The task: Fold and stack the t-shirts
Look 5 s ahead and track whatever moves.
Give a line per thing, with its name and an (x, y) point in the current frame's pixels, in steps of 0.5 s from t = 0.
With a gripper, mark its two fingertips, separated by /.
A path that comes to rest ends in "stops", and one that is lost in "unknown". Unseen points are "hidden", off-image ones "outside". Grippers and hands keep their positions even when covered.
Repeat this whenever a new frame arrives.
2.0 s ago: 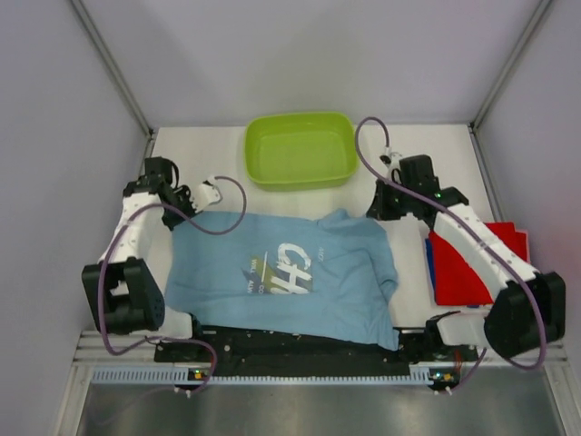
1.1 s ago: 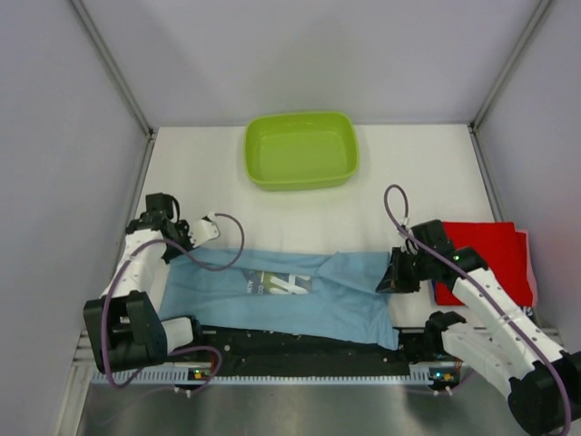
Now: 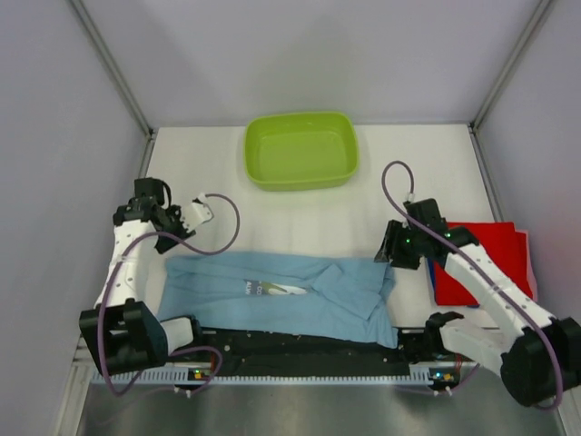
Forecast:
light blue t-shirt: (281, 295) (296, 279) (303, 266) (304, 264) (304, 264) (304, 264) (304, 264) (304, 265) (304, 265) (306, 258) (307, 248)
robot's left gripper: (164, 238)/(170, 248) (175, 241)/(184, 252) (200, 241)/(207, 249) (222, 265)/(226, 273) (221, 285)/(223, 292) (212, 258)/(212, 258) (217, 276)/(217, 276) (222, 296)/(222, 298) (196, 258)/(204, 270) (195, 280)/(195, 280) (187, 234)/(196, 241)
robot's right gripper: (377, 259)/(391, 263) (386, 243)/(386, 243) (381, 193)/(396, 195) (358, 235)/(359, 235) (360, 241)/(360, 241) (360, 241)/(361, 241) (360, 241)/(361, 241) (363, 239)/(363, 239) (365, 232)/(367, 232) (373, 234)/(381, 236) (378, 221)/(385, 223)

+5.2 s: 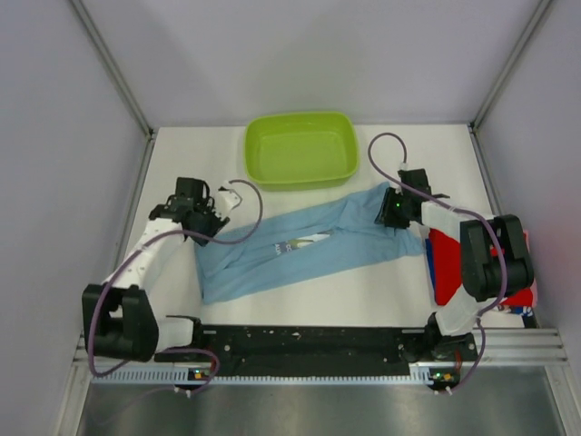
robot's left gripper: (204, 231)/(211, 239) (214, 267)/(218, 276) (204, 261)/(204, 261) (199, 274)/(199, 274) (200, 273)/(200, 273) (198, 265)/(202, 278) (218, 277)/(220, 284) (216, 282)/(218, 289) (214, 282)/(214, 282) (211, 273)/(214, 280) (211, 277)/(211, 277)
robot's right gripper: (377, 221)/(386, 224) (376, 221)/(386, 224) (375, 220)/(385, 223) (374, 219)/(385, 223) (352, 214)/(367, 213) (339, 228)/(352, 226) (346, 216)/(360, 215) (371, 229)/(385, 231) stops

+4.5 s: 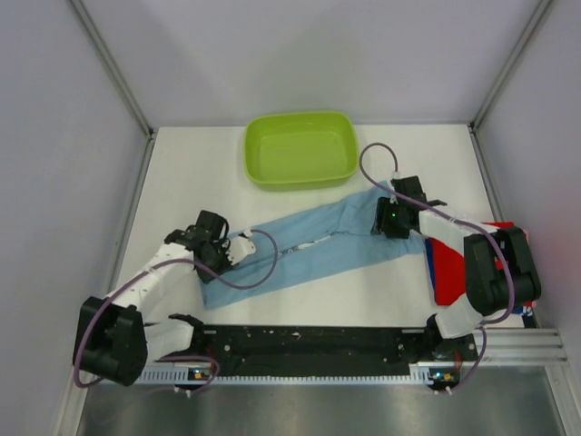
light blue t-shirt: (310, 244) (310, 244) (309, 243) (307, 244) (308, 240) (310, 235) (353, 221) (365, 218) (366, 218) (367, 218) (360, 226)
robot's left gripper: (211, 272)/(214, 279) (211, 276)/(211, 276) (206, 272)/(206, 272) (201, 242)/(208, 250) (188, 230)/(197, 235) (198, 240)/(204, 245) (237, 267)/(239, 275) (251, 249)/(253, 260) (269, 249)/(267, 261) (267, 260)/(267, 260) (261, 270)/(261, 270)
robot's right gripper: (373, 232)/(388, 235) (374, 232)/(389, 234) (374, 230)/(388, 233) (357, 222)/(370, 219) (360, 218)/(369, 217) (385, 217)/(389, 219) (416, 191)/(423, 192) (412, 178)/(427, 179) (332, 259)/(337, 238) (319, 313)/(315, 292) (308, 311)/(307, 310)

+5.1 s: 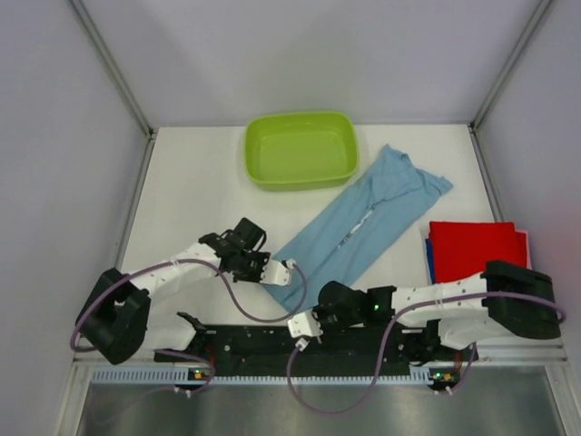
light blue t-shirt: (358, 229) (362, 229) (366, 225) (368, 225) (370, 223) (371, 223) (373, 223) (374, 223) (375, 223) (375, 223) (370, 233)
robot's left gripper: (256, 275)/(256, 275) (276, 246)/(276, 246) (324, 195)/(324, 195) (334, 199)/(334, 199) (333, 184)/(337, 196) (332, 174)/(337, 188) (311, 230)/(312, 243) (310, 256)/(309, 270) (307, 249)/(305, 264) (314, 243)/(310, 257) (305, 267)/(305, 267)
robot's right gripper: (310, 320)/(309, 320) (331, 277)/(331, 277) (383, 239)/(384, 239) (395, 241)/(396, 241) (401, 240)/(402, 239) (397, 209)/(414, 207) (350, 214)/(367, 207) (356, 207)/(357, 207) (361, 191)/(373, 190) (375, 194)/(393, 180) (376, 289)/(380, 265)

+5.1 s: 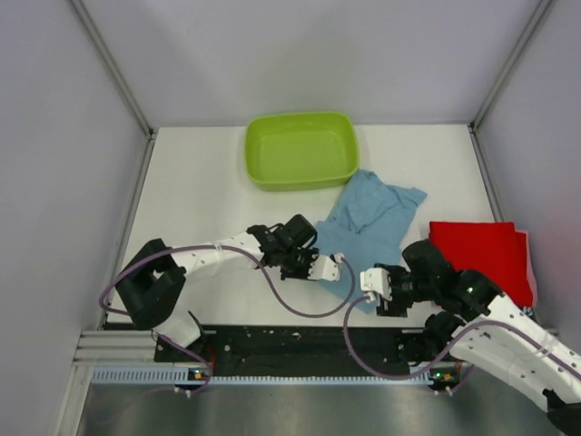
light blue t-shirt: (367, 237) (363, 241) (359, 246) (353, 253) (351, 251) (352, 243) (359, 229) (365, 217) stops
robot's left gripper: (304, 276)/(304, 276) (300, 287)/(300, 287) (299, 289)/(299, 289) (292, 300)/(292, 300) (308, 276)/(308, 276) (325, 222)/(325, 222) (342, 189)/(342, 189) (349, 172)/(349, 172) (346, 176)/(346, 176) (338, 150)/(347, 169) (338, 172)/(344, 188)
robot's right gripper: (376, 307)/(375, 283) (373, 323)/(364, 301) (362, 319)/(361, 317) (361, 323)/(361, 322) (366, 299)/(366, 299) (375, 238)/(376, 238) (406, 215)/(406, 215) (416, 203)/(416, 203) (417, 199)/(417, 199) (429, 166)/(443, 170) (391, 201)/(398, 203)

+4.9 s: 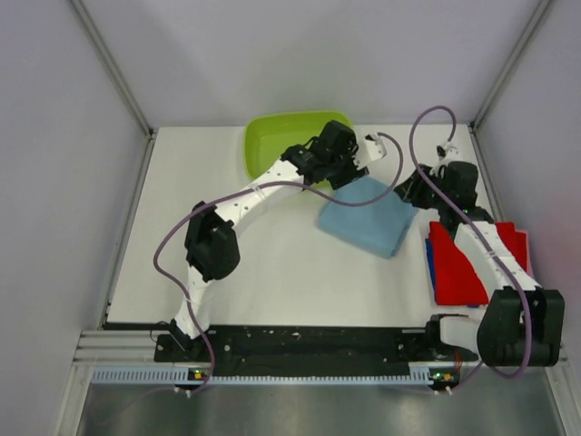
light blue t-shirt: (369, 216) (365, 218) (361, 232) (355, 251) (351, 263) (351, 263) (351, 263) (351, 262) (351, 261) stops
robot's left gripper: (339, 162)/(346, 179) (326, 202)/(331, 217) (319, 234)/(325, 249) (319, 239)/(323, 251) (316, 229)/(318, 232) (300, 215)/(302, 218) (332, 247)/(333, 248) (315, 230)/(315, 231) (321, 242)/(322, 245) (311, 292)/(311, 294) (323, 256)/(324, 260)
robot's right gripper: (397, 188)/(406, 191) (380, 228)/(386, 231) (377, 238)/(385, 242) (379, 227)/(384, 229) (373, 228)/(374, 229) (376, 217)/(379, 218) (379, 265)/(379, 265) (381, 288)/(381, 288) (379, 265)/(380, 266) (382, 281)/(382, 281) (382, 240)/(402, 246)

